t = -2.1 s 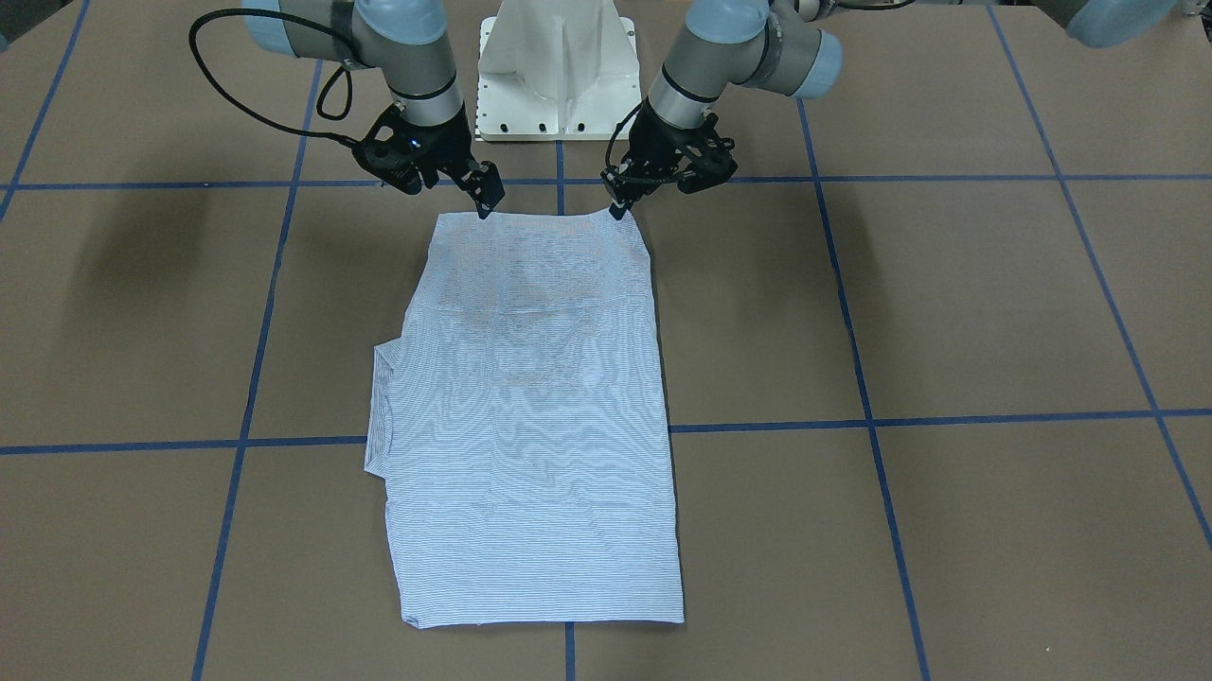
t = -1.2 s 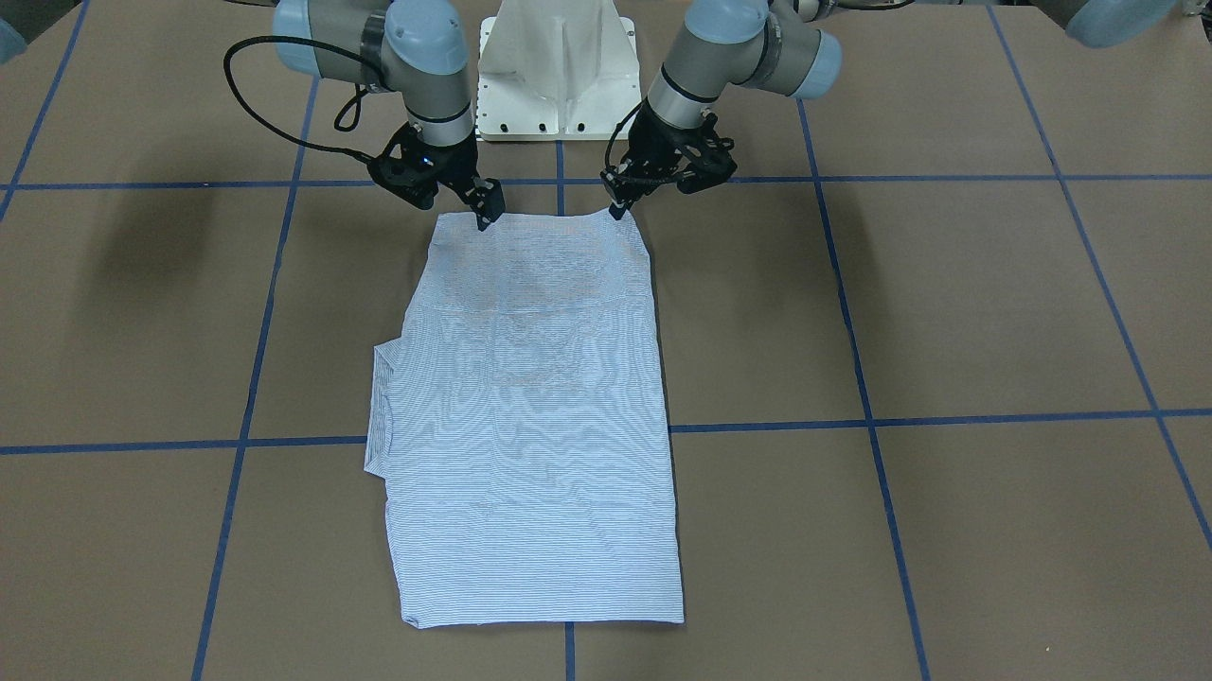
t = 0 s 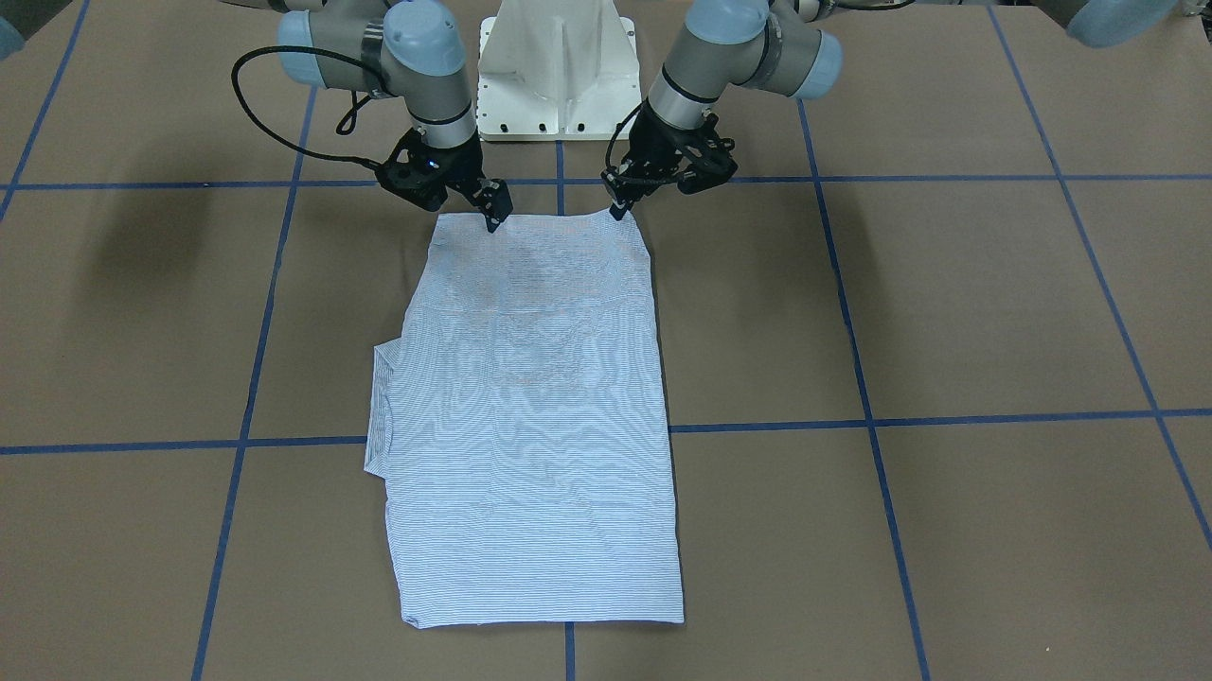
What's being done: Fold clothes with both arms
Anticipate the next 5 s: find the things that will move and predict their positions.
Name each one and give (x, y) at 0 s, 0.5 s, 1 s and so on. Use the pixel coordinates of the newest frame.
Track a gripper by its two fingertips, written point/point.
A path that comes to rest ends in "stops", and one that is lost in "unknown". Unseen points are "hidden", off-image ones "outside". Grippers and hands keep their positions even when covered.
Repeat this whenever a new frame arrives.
light blue striped shirt: (532, 420) (532, 420) (532, 420) (532, 419) (532, 418) (532, 416) (535, 368) (539, 302) (532, 230) (534, 247) (535, 267)
robot's left gripper: (615, 218)/(615, 218) (615, 218)/(615, 218) (616, 218)/(615, 218) (616, 218)/(615, 218) (616, 218)/(615, 219) (614, 214)/(613, 214) (616, 168)/(615, 168) (601, 103)/(600, 104) (607, 39)/(606, 39) (610, 38)/(609, 38) (620, 129)/(619, 129)
robot's right gripper: (492, 230)/(444, 205) (489, 231)/(444, 208) (488, 232)/(443, 208) (482, 231)/(452, 215) (470, 226)/(467, 225) (471, 223)/(470, 222) (469, 185)/(468, 184) (477, 108)/(476, 107) (461, 45)/(460, 45) (455, 62)/(454, 62) (470, 144)/(468, 143)

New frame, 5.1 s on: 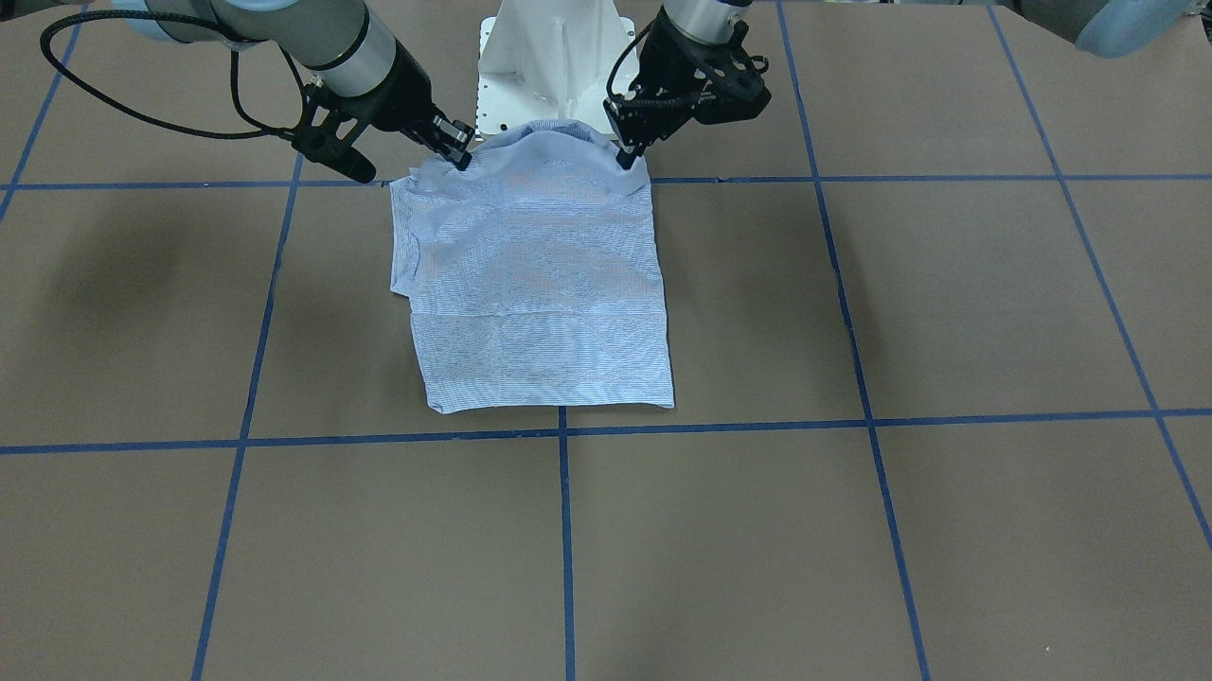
light blue striped shirt: (536, 272) (537, 289) (538, 305) (540, 309) (541, 313) (542, 316) stops
robot's left gripper: (625, 163)/(623, 163) (641, 247)/(640, 247) (641, 287)/(640, 287) (648, 303)/(647, 303) (649, 331)/(648, 332) (642, 357)/(641, 357) (645, 364)/(644, 364) (649, 366)/(642, 369) (719, 391)/(676, 409) (745, 362)/(696, 379) (659, 301)/(645, 303)
robot's right gripper: (466, 165)/(465, 164) (456, 227)/(454, 226) (464, 260)/(462, 259) (471, 300)/(470, 299) (475, 340)/(473, 339) (480, 367)/(478, 366) (477, 374)/(476, 373) (490, 375)/(479, 368) (509, 389)/(453, 364) (502, 336)/(445, 319) (503, 274)/(450, 265)

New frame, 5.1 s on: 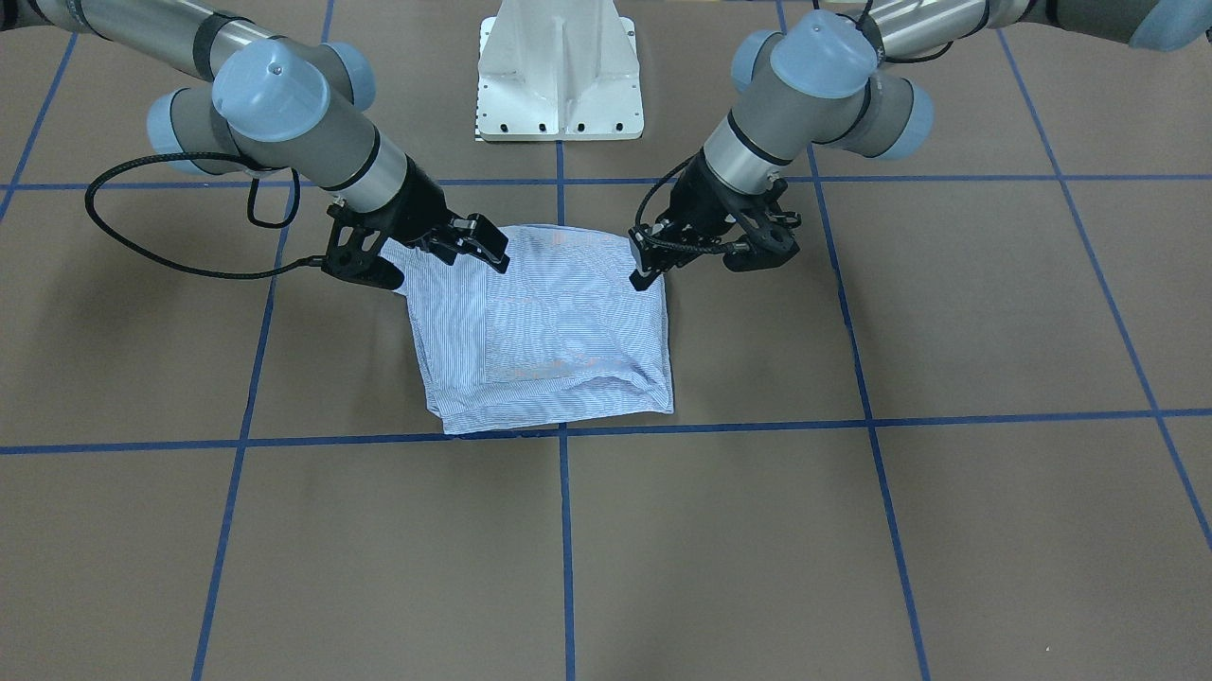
robot's left gripper: (640, 287)/(632, 288) (604, 252)/(604, 252) (611, 258)/(611, 258) (620, 269)/(620, 269) (634, 282)/(634, 282) (640, 278)/(640, 278) (631, 262)/(631, 262) (641, 243)/(627, 246) (739, 275)/(675, 272) (956, 320)/(880, 312) outside/(1121, 283)
robot's right gripper: (505, 269)/(456, 262) (509, 264)/(468, 258) (500, 259)/(479, 256) (490, 261)/(470, 257) (486, 266)/(464, 261) (485, 267)/(462, 262) (481, 273)/(456, 267) (455, 307)/(409, 296) (331, 364)/(266, 361) (118, 393)/(27, 401) outside

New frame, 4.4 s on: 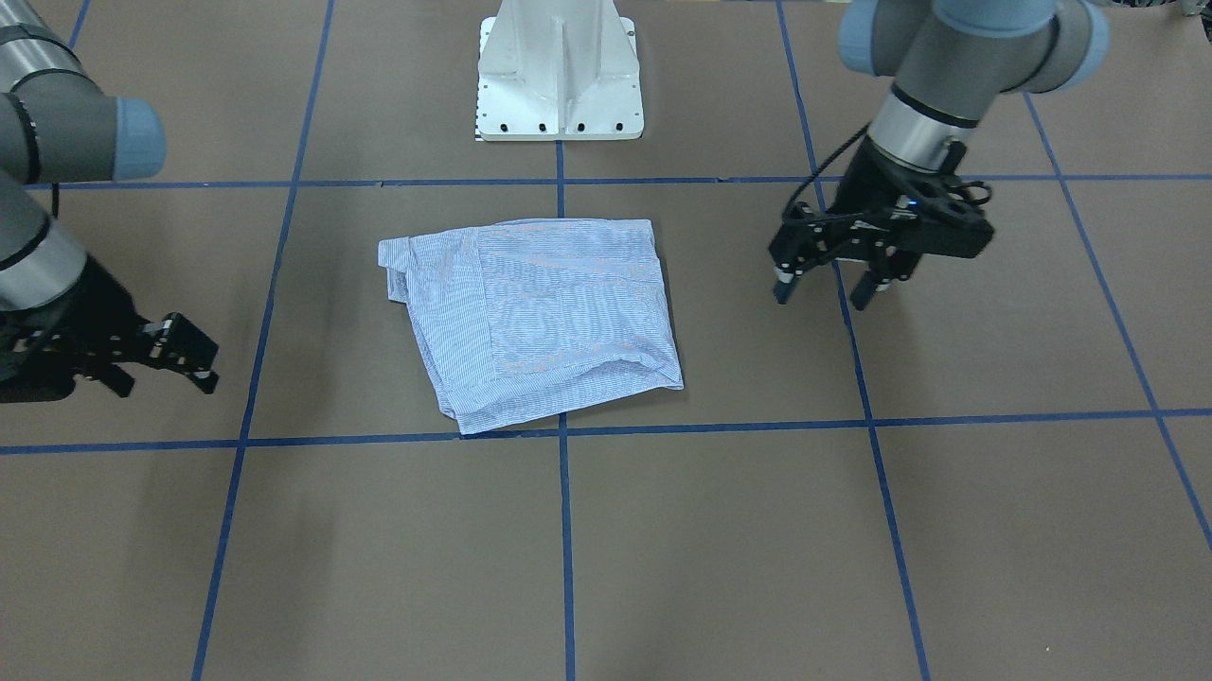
robot's left gripper: (926, 319)/(851, 311) (1179, 303)/(1090, 288) outside outside outside outside outside outside outside stops
robot's right gripper: (147, 393)/(60, 400) outside outside outside outside outside outside outside outside stops

